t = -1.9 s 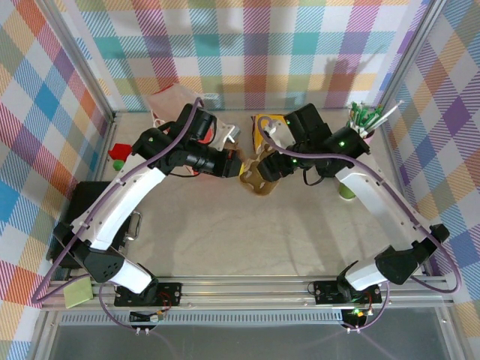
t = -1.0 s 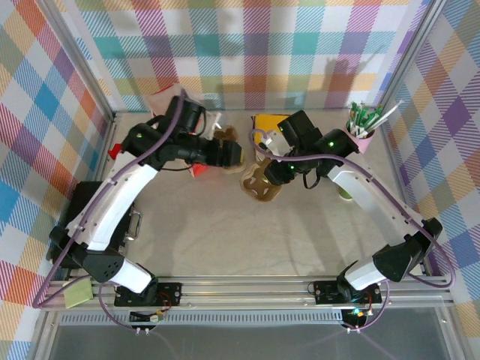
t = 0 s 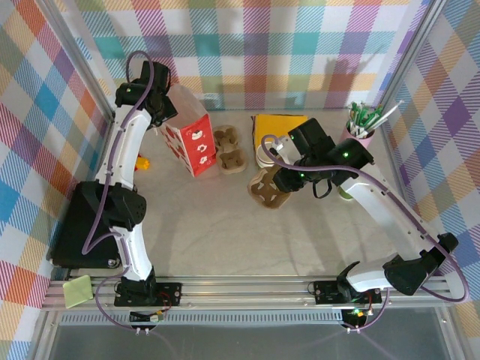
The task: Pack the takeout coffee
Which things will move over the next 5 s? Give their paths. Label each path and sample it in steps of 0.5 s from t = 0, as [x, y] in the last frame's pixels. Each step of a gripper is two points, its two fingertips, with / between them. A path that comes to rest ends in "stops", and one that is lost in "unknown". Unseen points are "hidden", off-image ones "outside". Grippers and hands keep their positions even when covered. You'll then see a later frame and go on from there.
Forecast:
brown pulp cup carrier: [273, 184] [275, 184] [278, 185] [275, 187] [267, 189] [260, 192] [257, 197] [259, 195] [261, 198] [259, 202] [260, 204]
red and white paper bag: [184, 131] [175, 143] [167, 154] [179, 168] [209, 184] [239, 201] [254, 210] [256, 211] [256, 209] stops
robot's left gripper: [150, 121]/[165, 113] [158, 124]/[161, 123] [154, 129]/[155, 128] [172, 157]/[173, 156] [219, 179]/[220, 179] [232, 182]/[232, 182] [238, 187]/[238, 187] [240, 191]/[240, 191] [240, 190]/[240, 190] [236, 186]/[237, 186] [234, 184]/[234, 185]
robot's right gripper: [278, 182]/[286, 175] [279, 182]/[287, 175] [280, 183]/[289, 176] [287, 178]/[296, 171] [283, 168]/[292, 160] [256, 190]/[260, 184] [257, 201]/[261, 195] [259, 199]/[265, 194] [265, 199]/[271, 194] [266, 203]/[272, 196] [264, 204]/[269, 196]

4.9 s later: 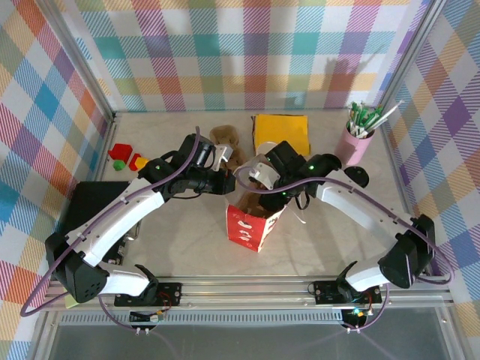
robot's left gripper: [234, 185]/[235, 185] [231, 184]/[231, 184] [228, 185]/[229, 185] [228, 184]/[228, 184] [224, 183]/[228, 183] [219, 165]/[231, 167] [256, 188]/[259, 188] [255, 202]/[255, 202] [249, 214]/[249, 214] [248, 224]/[248, 224] [247, 229]/[247, 229]
robot's right gripper: [264, 203]/[270, 194] [263, 206]/[269, 196] [258, 202]/[270, 185] [256, 192]/[270, 174] [262, 167]/[286, 158] [273, 178]/[294, 181] [277, 182]/[285, 185] [278, 184]/[283, 185] [282, 186]/[284, 187] stops

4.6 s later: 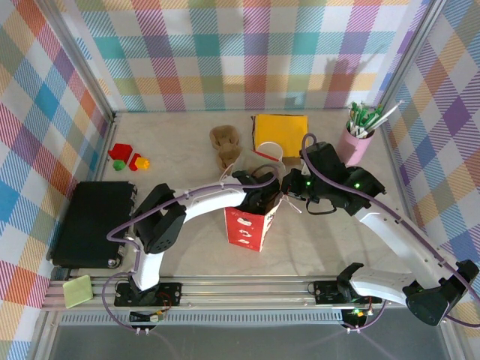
brown pulp cup carrier: hidden hidden hidden hidden [255, 209] [256, 208] [263, 213] [269, 213] [269, 213] hidden hidden
red and white paper bag: [252, 202] [252, 202] [252, 202] [252, 202] [252, 202] [257, 209] [263, 214] [265, 207] [267, 209] stops
robot's left gripper: [248, 225]/[248, 225] [248, 230]/[248, 230] [249, 230]/[249, 230] [254, 212]/[254, 212] [256, 184]/[262, 184] [191, 149]/[205, 148] [204, 155]/[213, 155] [262, 183]/[269, 184] [271, 203]/[273, 203] [271, 222]/[272, 222] [275, 230]/[275, 230]
robot's right gripper: [282, 186]/[284, 187] [282, 186]/[283, 186] [282, 185]/[282, 185] [281, 184]/[282, 184] [279, 183]/[280, 183] [282, 193]/[282, 193] [287, 196]/[287, 196] [288, 190]/[289, 190] [294, 193]/[295, 193] stops

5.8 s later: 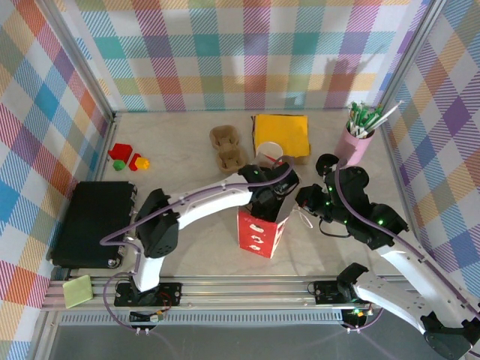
brown pulp cup carrier: hidden hidden [264, 210] [263, 216] [265, 217] hidden [257, 215] [249, 211] stops
red and white paper bag: [266, 209] [265, 206] [263, 205] [261, 217] [261, 217] [264, 209] [254, 208] [242, 203] [243, 202] stops
robot's left gripper: [275, 219]/[276, 219] [276, 201]/[277, 202] [274, 189]/[277, 190] [218, 150]/[221, 150] [215, 155]/[217, 155] [213, 164]/[216, 164] [210, 171]/[217, 171] [204, 169]/[211, 168] [203, 168]/[213, 168] [215, 184]/[229, 184] [219, 190]/[226, 187]
robot's right gripper: [297, 195]/[297, 196] [296, 196]/[297, 196] [292, 196]/[292, 196] [286, 203]/[286, 202] [282, 211]/[282, 210] [276, 194]/[276, 194] [268, 187]/[269, 187] [262, 182]/[262, 182] [272, 180]/[287, 188] [331, 167]/[355, 178] [347, 177]/[371, 188]

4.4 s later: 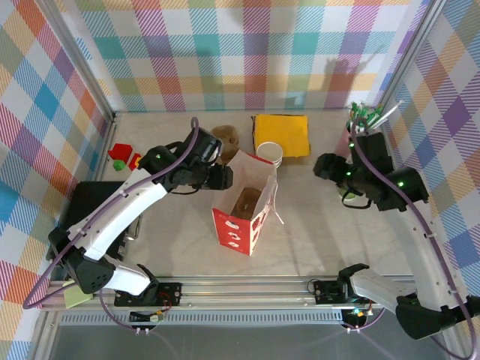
green coffee cup with black lid: [352, 184] [352, 184] [352, 184] [352, 184] [352, 184] [352, 184] [351, 184] [346, 185] [342, 186] [336, 187] [330, 189]
robot's left gripper: [214, 179]/[227, 179] [220, 190]/[228, 188] [224, 190]/[229, 187] [221, 188]/[228, 185] [221, 188]/[227, 185] stops
robot's right gripper: [320, 167]/[343, 176] [347, 178]/[370, 189] [346, 174]/[369, 185] [346, 171]/[368, 180] [347, 171]/[368, 179] [348, 173]/[368, 180] [346, 173]/[366, 180] [341, 174]/[360, 179] [332, 175]/[354, 181] [331, 177]/[351, 181] [327, 179]/[346, 182]

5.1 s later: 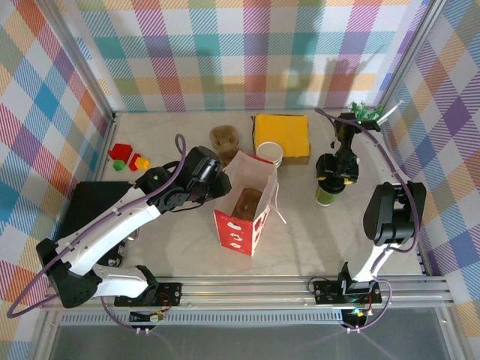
green coffee cup with black lid: [329, 189] [317, 174] [303, 161] [277, 154] [252, 170] [241, 180] [241, 182] [240, 183] [240, 184] [244, 180] [239, 186]
robot's left gripper: [217, 188]/[226, 185] [203, 182]/[216, 179] [205, 212]/[217, 210] [218, 206]/[229, 204] [214, 195]/[228, 192] [183, 176]/[199, 172] [201, 164]/[215, 161] [212, 163]/[220, 161] [214, 163]/[221, 160] [209, 162]/[220, 158] [209, 168]/[220, 166]
robot's right gripper: [323, 179]/[342, 182] [317, 168]/[338, 170] [300, 151]/[322, 152] [276, 143]/[298, 143] [241, 165]/[262, 162] [234, 171]/[255, 167] [232, 174]/[252, 170] [231, 175]/[251, 171] [232, 176]/[251, 171] [236, 171]/[255, 167] [231, 177]/[250, 174]

